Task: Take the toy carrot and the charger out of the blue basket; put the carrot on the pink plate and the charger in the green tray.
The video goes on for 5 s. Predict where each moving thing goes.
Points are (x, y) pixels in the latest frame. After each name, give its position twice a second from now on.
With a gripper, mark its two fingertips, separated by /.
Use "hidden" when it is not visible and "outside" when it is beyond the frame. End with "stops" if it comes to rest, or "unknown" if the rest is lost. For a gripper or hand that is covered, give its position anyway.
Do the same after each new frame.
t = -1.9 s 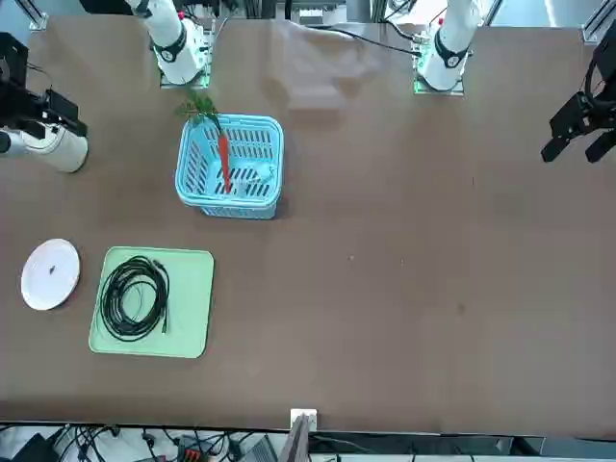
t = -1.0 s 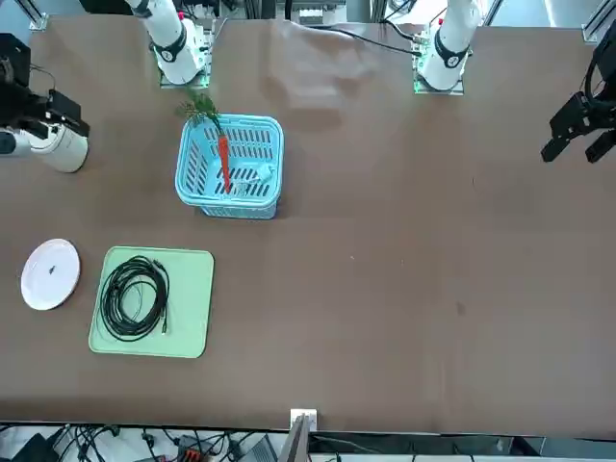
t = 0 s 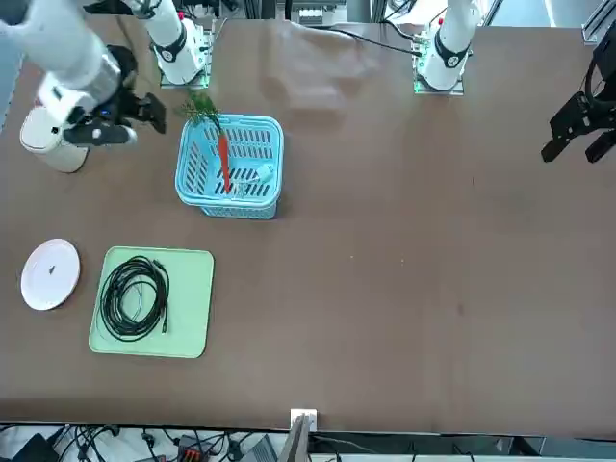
orange toy carrot with green leaves: (217, 142) (217, 142) (217, 142) (217, 142) (217, 142) (217, 142) (217, 142) (217, 142) (217, 142) (200, 138) (178, 133)
left gripper: (163, 130)/(130, 130) (206, 141)/(181, 141) (224, 142)/(203, 142) (229, 144)/(208, 145) (234, 146)/(213, 147) (237, 147)/(216, 148) (236, 147)/(216, 148) (230, 147)/(219, 148) (228, 147)/(219, 148) (212, 141)/(202, 142) (190, 134)/(178, 135)

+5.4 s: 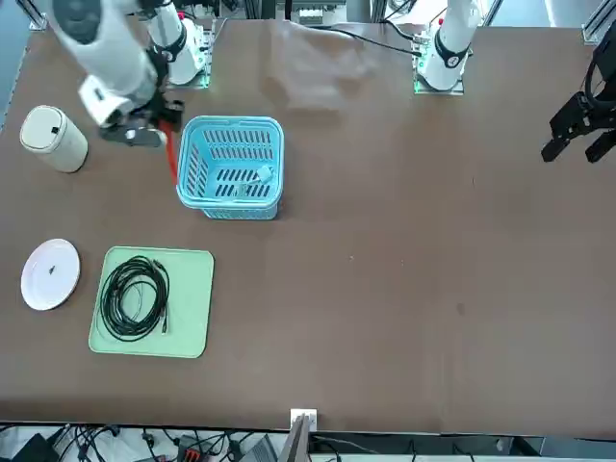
orange toy carrot with green leaves: (162, 129) (79, 159) (38, 204) (26, 248) (29, 271) (32, 276) (42, 273) (51, 270) stops
left gripper: (173, 128)/(161, 129) (89, 158)/(74, 160) (47, 202)/(33, 205) (33, 244)/(20, 248) (35, 268)/(22, 272) (39, 273)/(26, 277) (46, 272)/(26, 278) (52, 270)/(22, 280) (46, 271)/(13, 282) (56, 241)/(21, 251) (110, 219)/(78, 225)

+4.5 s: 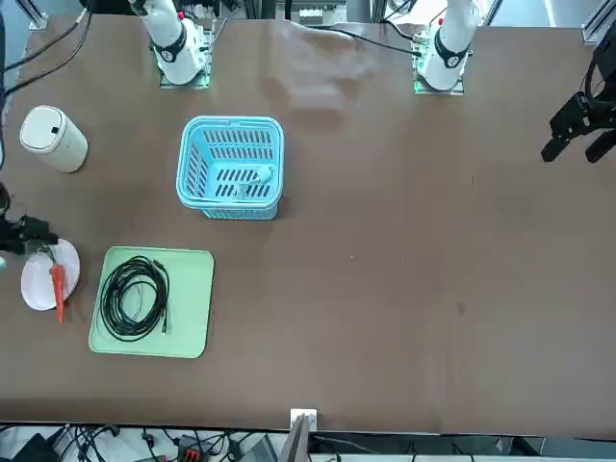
left gripper: (56, 241)/(21, 251) (110, 219)/(78, 225) (164, 198)/(135, 200) (203, 185)/(177, 185) (227, 182)/(204, 182) (236, 188)/(215, 188) (241, 194)/(219, 194) (246, 193)/(227, 193) (246, 194)/(228, 194) (244, 193)/(234, 194) (242, 193)/(236, 194)

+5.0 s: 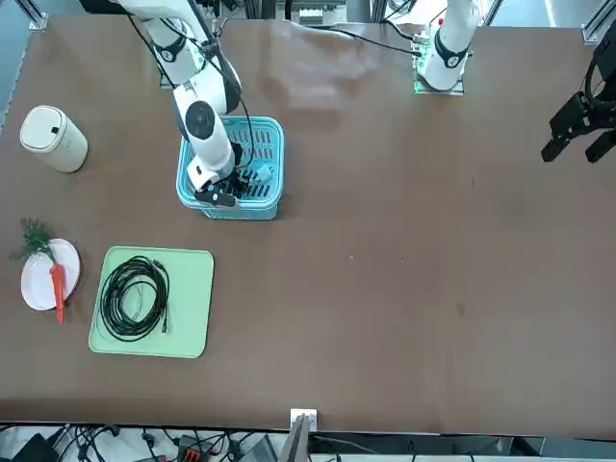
light blue charger with white cable: (251, 182) (249, 183) (238, 180) (236, 149) (206, 185) (177, 222) (147, 258) (163, 274) (168, 281) (167, 284) (164, 286)
left gripper: (242, 193)/(236, 194) (241, 193)/(235, 193) (236, 182)/(230, 183) (236, 145)/(229, 146) (205, 181)/(198, 182) (174, 217)/(166, 218) (142, 252)/(135, 254) (161, 271)/(154, 273) (169, 278)/(161, 280) (168, 280)/(159, 282) (167, 283)/(152, 285)

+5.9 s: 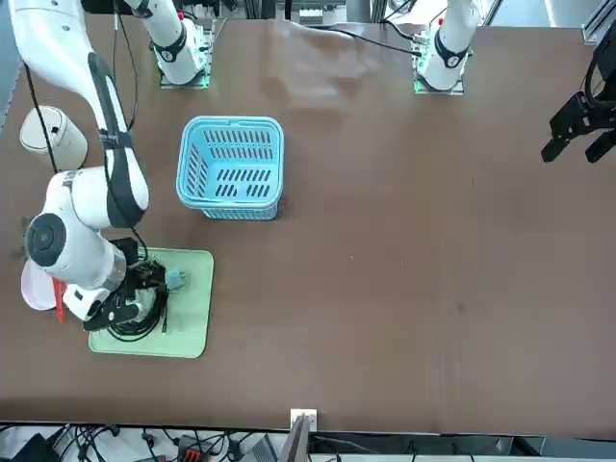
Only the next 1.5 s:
left gripper: (165, 288)/(140, 292) (133, 244)/(97, 248) (101, 192)/(61, 194) (97, 175)/(57, 176)

